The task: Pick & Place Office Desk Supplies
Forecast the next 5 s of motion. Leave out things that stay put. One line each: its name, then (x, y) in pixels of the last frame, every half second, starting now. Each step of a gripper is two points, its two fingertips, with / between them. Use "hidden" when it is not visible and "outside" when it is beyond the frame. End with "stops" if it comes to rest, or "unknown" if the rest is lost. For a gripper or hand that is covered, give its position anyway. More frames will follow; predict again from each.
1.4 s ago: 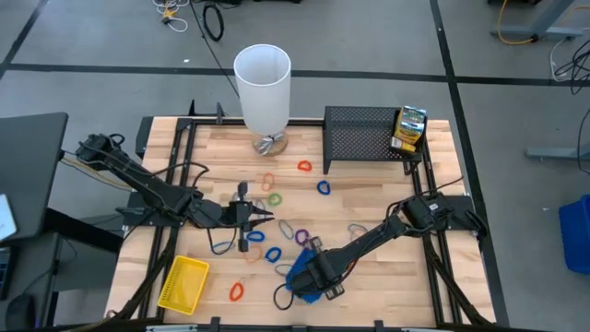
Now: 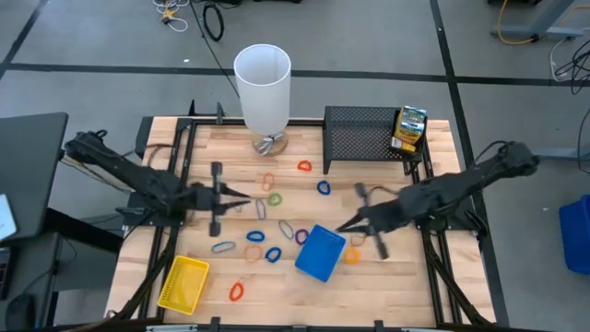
robot's right gripper: (336, 230)/(336, 230) (356, 214)/(355, 213) (358, 215)/(358, 208) (361, 230)/(361, 220) (362, 241)/(361, 233) (360, 234)/(360, 234) (350, 230)/(350, 230) (334, 243)/(334, 243) (334, 246)/(332, 238) (357, 234)/(355, 221) (358, 235)/(356, 224)

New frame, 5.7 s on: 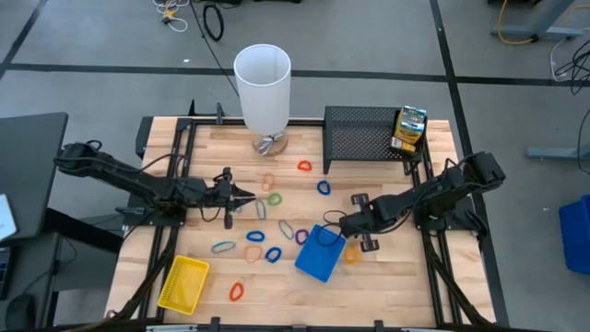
gray rubber band: hidden (325, 238) (321, 248) (317, 256) stops
robot's left gripper: (256, 195)/(256, 199) (257, 196)/(257, 199) (257, 195)/(257, 199) (262, 198)/(262, 205) (277, 206)/(275, 222) (287, 216)/(283, 229) (289, 218)/(285, 229) (287, 223)/(287, 225) (292, 221)/(292, 221) (289, 225)/(288, 227) (295, 220)/(290, 232)
robot's right gripper: (357, 225)/(357, 225) (340, 217)/(340, 217) (323, 239)/(323, 239) (322, 246)/(319, 239) (324, 241)/(320, 227) (336, 228)/(334, 215) (337, 233)/(335, 220) stops

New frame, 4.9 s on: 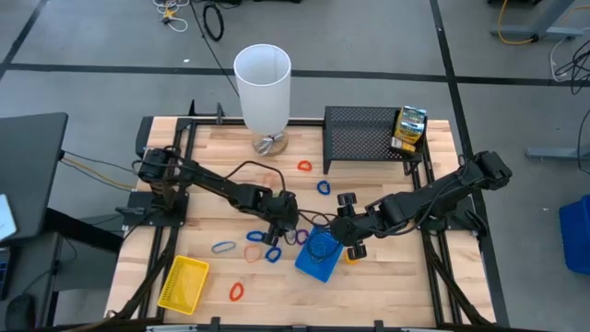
gray rubber band: (289, 231) (289, 231) hidden (301, 231) (307, 238) (313, 244) (317, 249) stops
robot's left gripper: (293, 219)/(289, 231) (294, 227)/(290, 235) (293, 226)/(293, 226) (300, 225)/(300, 225) (312, 245)/(312, 245) (317, 251)/(315, 253) (320, 245)/(311, 258) (313, 234)/(306, 248) (290, 212)/(286, 227) (271, 213)/(270, 227) (265, 214)/(267, 227)
robot's right gripper: (336, 234)/(334, 221) (335, 234)/(333, 221) (335, 234)/(333, 221) (336, 234)/(334, 220) (336, 234)/(334, 220) (337, 234)/(335, 220) (335, 230)/(334, 216) (346, 221)/(343, 208) (352, 225)/(350, 213) stops

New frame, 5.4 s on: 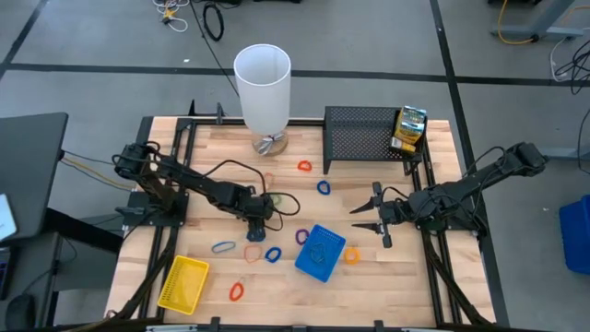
gray rubber band: hidden hidden hidden (306, 245) (313, 249) (320, 253) stops
robot's left gripper: (261, 212)/(263, 222) (265, 218)/(265, 218) (291, 229)/(291, 229) (308, 247)/(308, 247) (308, 247)/(306, 252) (306, 218)/(304, 233) (280, 178)/(286, 190) (274, 174)/(282, 184) (269, 178)/(278, 187) (271, 185)/(276, 191) (279, 188)/(279, 188)

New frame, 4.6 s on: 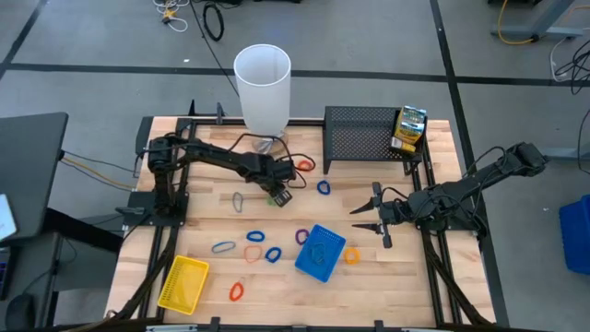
robot's left gripper: (272, 186)/(275, 190) (284, 187)/(285, 187) (275, 176)/(277, 179) (273, 177)/(279, 189) (277, 180)/(282, 190) (277, 183)/(281, 191) (278, 185)/(278, 186) (283, 186)/(283, 186) (280, 185)/(281, 187) stops

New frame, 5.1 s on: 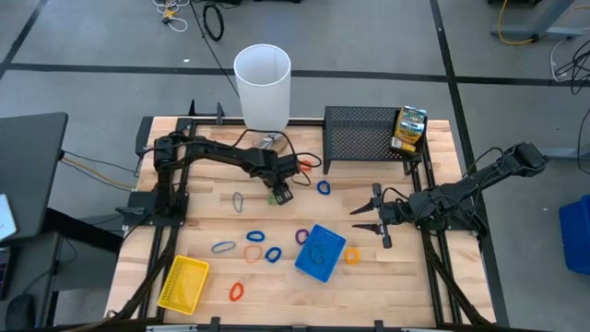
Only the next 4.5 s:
robot's left gripper: (278, 185)/(282, 191) (281, 187)/(281, 187) (284, 188)/(284, 188) (301, 191)/(301, 192) (321, 226)/(321, 226) (322, 242)/(322, 242) (324, 242)/(323, 245) (325, 236)/(322, 247) stops

